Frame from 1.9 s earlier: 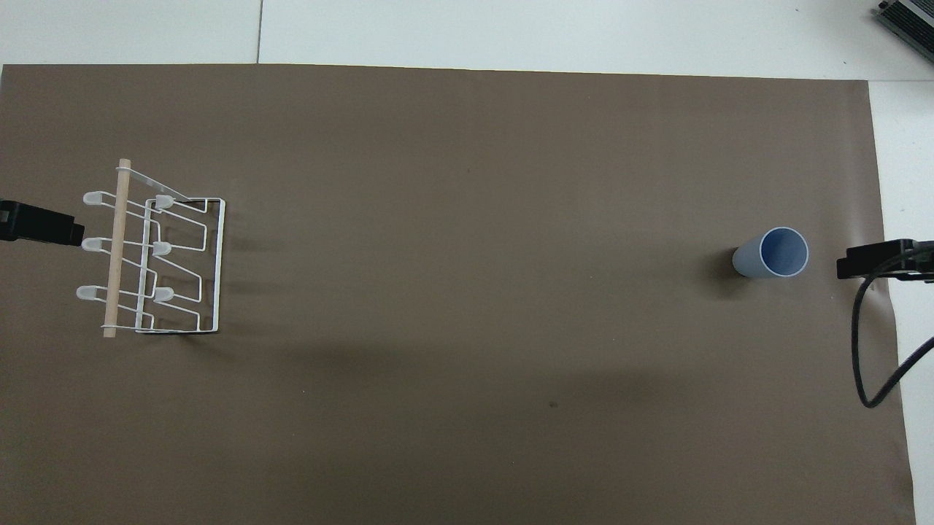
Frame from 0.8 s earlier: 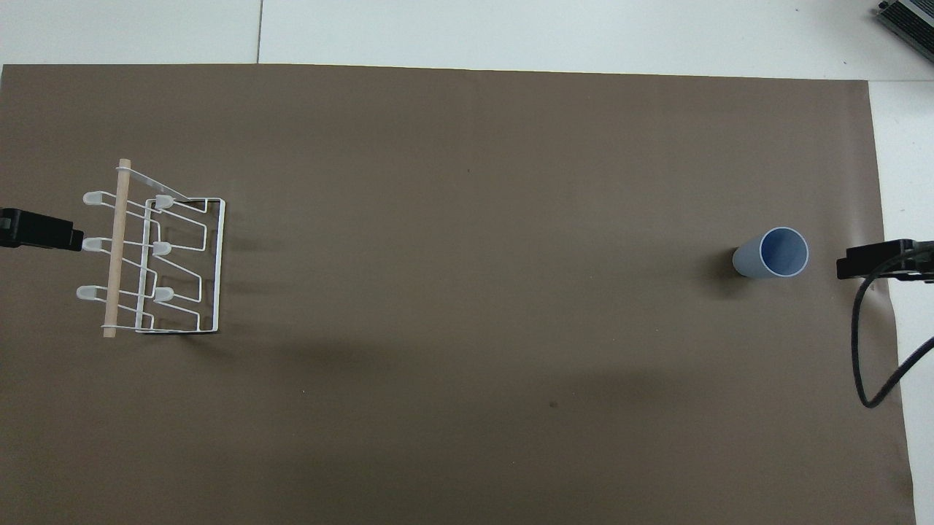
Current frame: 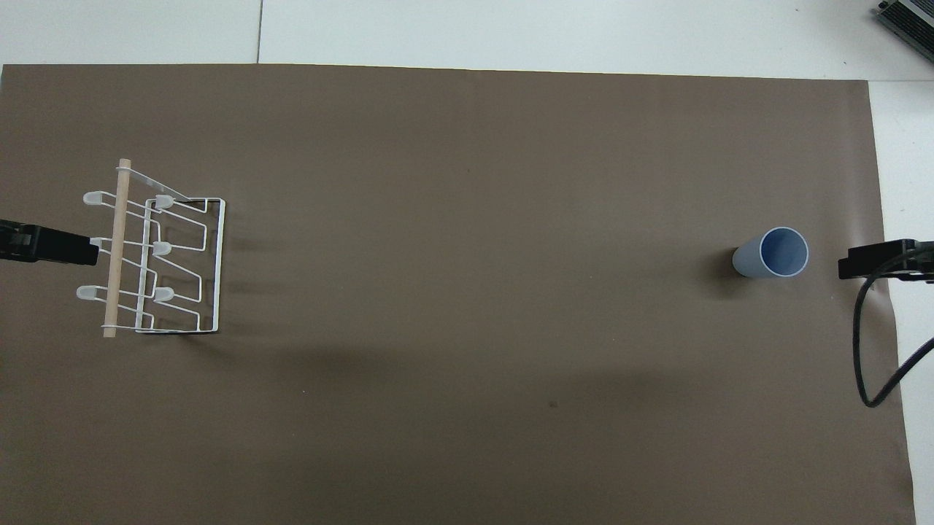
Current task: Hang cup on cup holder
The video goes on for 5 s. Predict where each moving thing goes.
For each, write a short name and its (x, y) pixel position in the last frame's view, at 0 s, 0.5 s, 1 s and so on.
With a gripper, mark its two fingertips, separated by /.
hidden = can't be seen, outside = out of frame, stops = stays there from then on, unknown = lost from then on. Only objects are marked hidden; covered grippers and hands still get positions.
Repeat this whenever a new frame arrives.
robot's right gripper: (927, 273)/(845, 269) (925, 273)/(844, 269) (872, 249)/(799, 250) (815, 236)/(752, 239) (771, 239)/(716, 244) (766, 238)/(713, 246) (778, 242)/(726, 251) (772, 246)/(726, 253) (763, 253)/(721, 259) (747, 256)/(739, 257) (746, 256)/(743, 256)

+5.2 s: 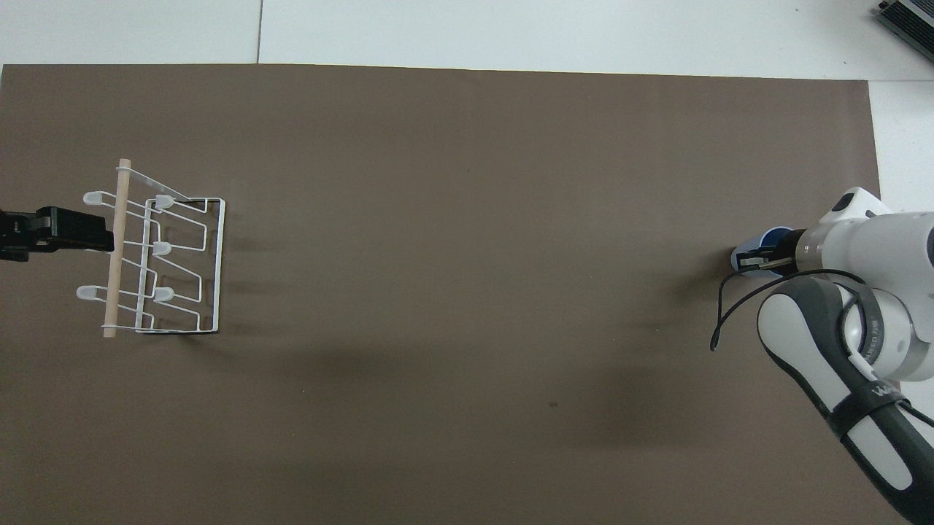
blue cup: (768, 252) (786, 249) (817, 242) (844, 255) (826, 252) (743, 239) (636, 232) (554, 242) (478, 251) (439, 257) (417, 257)
robot's left gripper: (103, 240)/(22, 250) (139, 233)/(64, 256) (171, 195)/(124, 255) (178, 164)/(161, 243) (204, 176)/(189, 258) (214, 189)/(204, 273) (244, 203)/(238, 285) (300, 195)/(299, 276) (338, 195)/(337, 273) (370, 202)/(368, 280) (390, 214)/(386, 291)
robot's right gripper: (746, 256)/(743, 257) (760, 252)/(757, 252) (798, 243)/(795, 244) (831, 260)/(828, 260) (808, 258)/(805, 258) (721, 242)/(718, 243) (614, 229)/(611, 229) (536, 244)/(533, 244) (457, 245)/(454, 245) (420, 248)/(416, 248) (396, 246)/(392, 245)

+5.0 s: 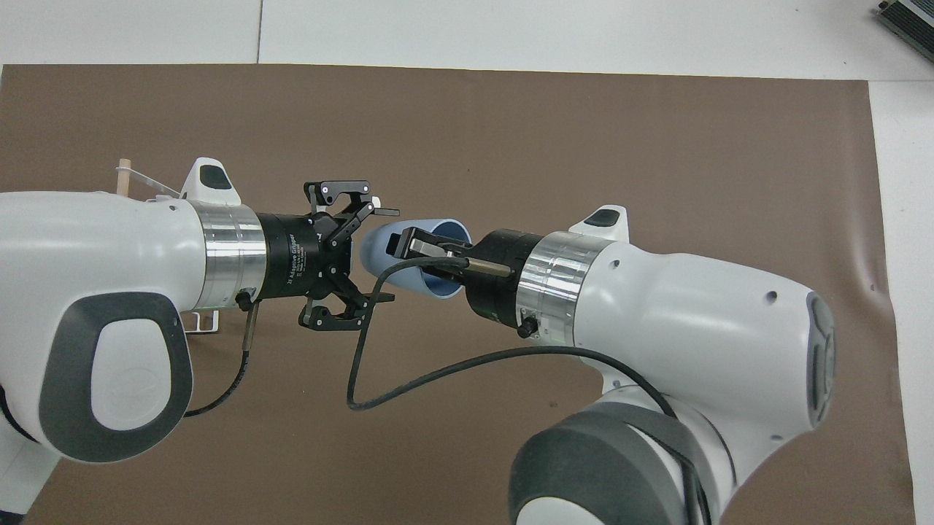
blue cup: (416, 257) (416, 257) (416, 254) (410, 251) (384, 246) (325, 245) (228, 214) (157, 178) (94, 136) (87, 129) (113, 157)
robot's left gripper: (390, 213)/(386, 290) (393, 209)/(391, 282) (400, 218)/(398, 276) (397, 217)/(395, 274) (368, 210)/(366, 266) (314, 213)/(303, 262) (214, 178)/(190, 223) (118, 122)/(76, 166) (104, 102)/(52, 135) (114, 110)/(62, 137) (138, 139)/(90, 165)
robot's right gripper: (396, 246)/(393, 245) (396, 246)/(393, 245) (399, 245)/(396, 243) (416, 251)/(382, 237) (435, 258)/(374, 233) (457, 239)/(394, 227) (571, 204)/(515, 224) (667, 225)/(611, 255) (774, 238)/(709, 255) (822, 247)/(749, 248) (855, 249)/(779, 246)

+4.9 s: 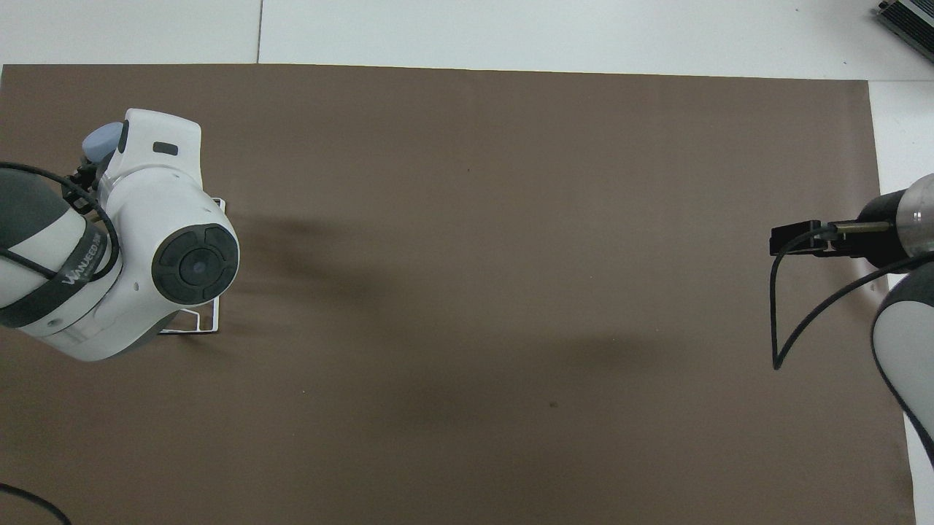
blue cup: (114, 153) (111, 168) (107, 159) (107, 159) (125, 175) (190, 206) stops
robot's left gripper: (135, 133)/(86, 160) (130, 148)/(83, 174) (125, 139)/(78, 167) (126, 139)/(80, 167) (140, 152)/(96, 179) (152, 148)/(93, 184) (168, 128)/(120, 172) (183, 94)/(148, 150) (173, 96)/(137, 157) (164, 156)/(96, 193) (104, 212)/(19, 218)
robot's right gripper: (849, 248)/(774, 246) (863, 253)/(789, 246) (881, 266)/(803, 259) (904, 280)/(822, 273) stops

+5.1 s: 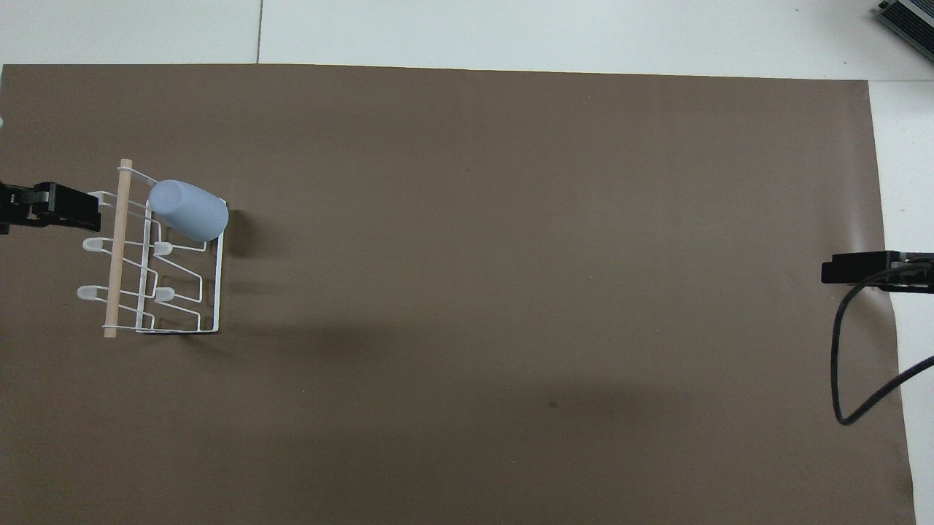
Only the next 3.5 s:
robot's left gripper: (90, 220)/(4, 223) (86, 236)/(0, 234) (85, 234)/outside (87, 228)/(1, 226) (94, 225)/(12, 217) (93, 223)/(11, 215) (127, 235)/(48, 227) (124, 242)/(43, 233)

